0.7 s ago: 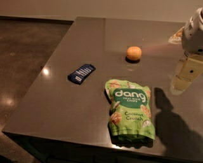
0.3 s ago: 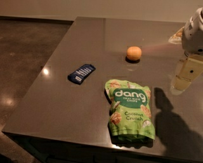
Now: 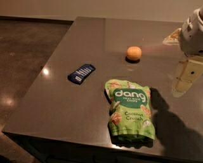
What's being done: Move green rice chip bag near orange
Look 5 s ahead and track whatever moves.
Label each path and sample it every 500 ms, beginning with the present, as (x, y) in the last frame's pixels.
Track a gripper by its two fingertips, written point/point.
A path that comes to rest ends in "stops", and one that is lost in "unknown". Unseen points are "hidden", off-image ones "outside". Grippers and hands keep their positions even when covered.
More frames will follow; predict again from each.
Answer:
green rice chip bag: (130, 110) (130, 110) (130, 110) (130, 110) (130, 110) (130, 110) (130, 110) (129, 109) (128, 107) (129, 103) (135, 92)
robot gripper: (163, 43)/(176, 96) (150, 51)/(179, 104) (141, 57)/(178, 110) (135, 61)/(175, 114) (127, 69)/(171, 119) (118, 79)/(167, 123) (109, 88)/(162, 128) (110, 96)/(156, 129) (110, 103)/(150, 130) (113, 104)/(146, 126) (121, 91)/(146, 110)

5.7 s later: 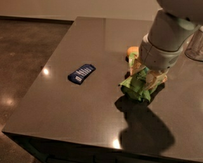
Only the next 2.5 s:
green rice chip bag: (142, 78) (146, 76) (150, 75) (153, 72) (153, 68) (153, 66)
robot gripper: (132, 74)/(146, 89) (135, 71)/(146, 85) (138, 67)/(147, 81) (141, 64)/(147, 78) (141, 61)/(147, 74) (141, 59)/(146, 72)

